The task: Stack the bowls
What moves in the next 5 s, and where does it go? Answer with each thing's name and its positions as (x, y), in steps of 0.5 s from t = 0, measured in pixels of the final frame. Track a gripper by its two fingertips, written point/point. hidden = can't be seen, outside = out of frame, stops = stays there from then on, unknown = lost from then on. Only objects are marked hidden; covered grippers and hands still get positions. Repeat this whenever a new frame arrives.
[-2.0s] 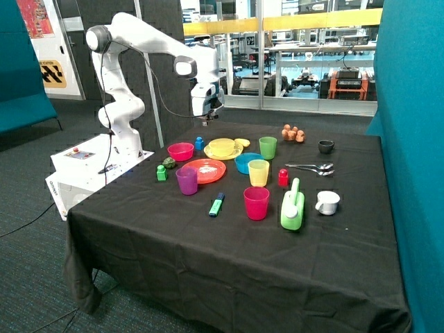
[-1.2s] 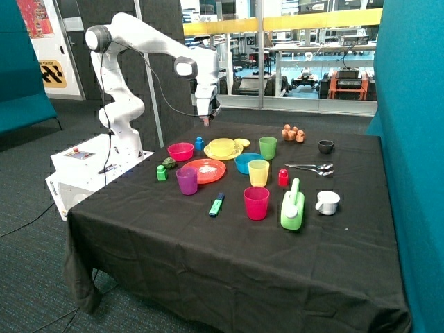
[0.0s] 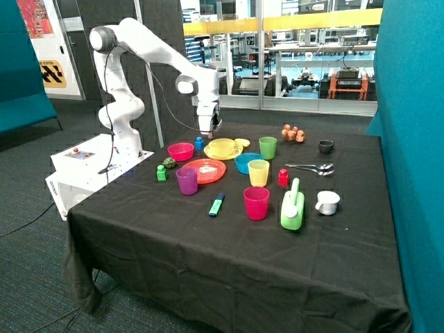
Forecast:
gripper: (211, 137)/(212, 137) (215, 143)/(216, 141) (217, 146)/(219, 143) (218, 148)/(220, 144) (218, 150)/(219, 147) (218, 152)/(219, 149) (219, 152)/(219, 151) (219, 152)/(219, 151) (220, 151)/(220, 150) (221, 144)/(221, 144) (223, 137)/(223, 137)

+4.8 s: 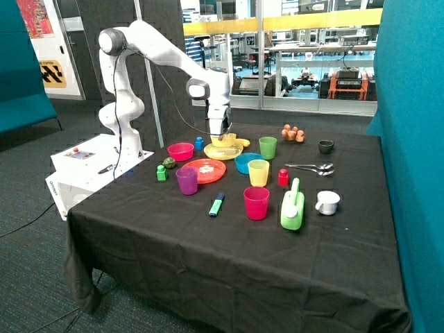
yellow bowl: (223, 140) (229, 140) (234, 139) (237, 141) (239, 144) (240, 148) (243, 153) (247, 153) (250, 153) (247, 157) (245, 160)
gripper: (222, 140)/(222, 140) (226, 136)/(226, 135) (231, 137)/(231, 137) (232, 140)/(232, 140) (232, 143)/(232, 143) (230, 147)/(230, 147) (232, 152)/(232, 152) (240, 152)/(240, 152) (241, 153)/(242, 153) (237, 158)/(238, 157) (236, 159)/(237, 159)

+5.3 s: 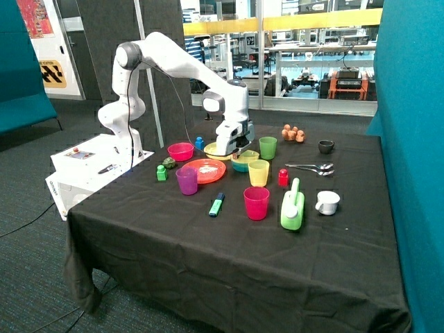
gripper: (237, 159)/(237, 158) (233, 161)/(237, 157) (232, 159)/(237, 155) (228, 152)/(233, 148) (223, 144)/(226, 141) (220, 137)/(221, 134) (210, 135)/(211, 133) (202, 137)/(202, 134) (198, 139)/(198, 136) (191, 143)/(191, 140) (187, 146)/(186, 143)

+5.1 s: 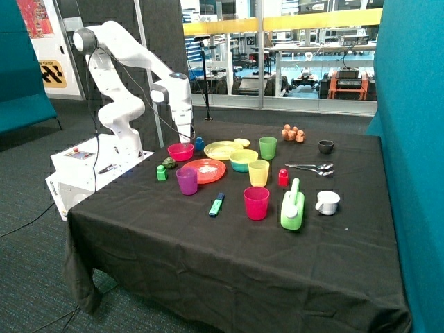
pink bowl: (180, 151) (180, 151) (180, 151) (180, 151) (180, 151) (180, 151) (184, 151) (186, 150) (190, 146) (198, 142) (207, 138)
gripper: (186, 147)/(186, 144) (184, 150)/(184, 147) (183, 153)/(183, 149) (182, 156)/(182, 152) (182, 157)/(182, 155) (182, 157)/(183, 155) (184, 156)/(184, 155) (187, 152)/(187, 152) (191, 147)/(191, 147) (198, 142)/(198, 142) (207, 138)/(207, 138)

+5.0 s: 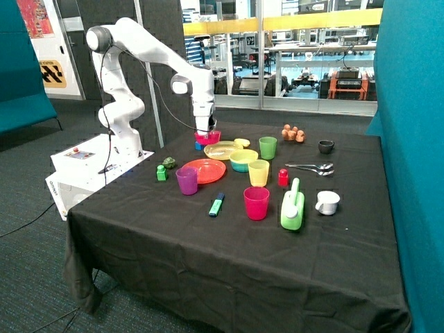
pink bowl: (207, 138) (215, 139) (223, 139) (231, 142) (235, 145) (240, 147) (244, 150) (246, 153) (245, 155) (241, 155) (239, 155)
gripper: (207, 138)/(207, 138) (214, 138)/(214, 138) (220, 140)/(220, 140) (225, 141)/(225, 141) (228, 144)/(229, 144) (233, 148)/(233, 147) (238, 150)/(238, 150) (240, 153)/(240, 153) (240, 156)/(240, 156) (234, 157)/(234, 157) (232, 158)/(233, 157)

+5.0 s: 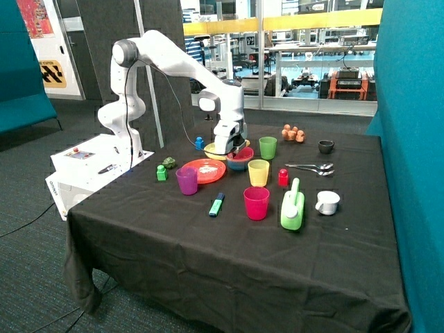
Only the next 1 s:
gripper: (232, 158)/(233, 157) (231, 157)/(233, 155) (228, 151)/(233, 146)

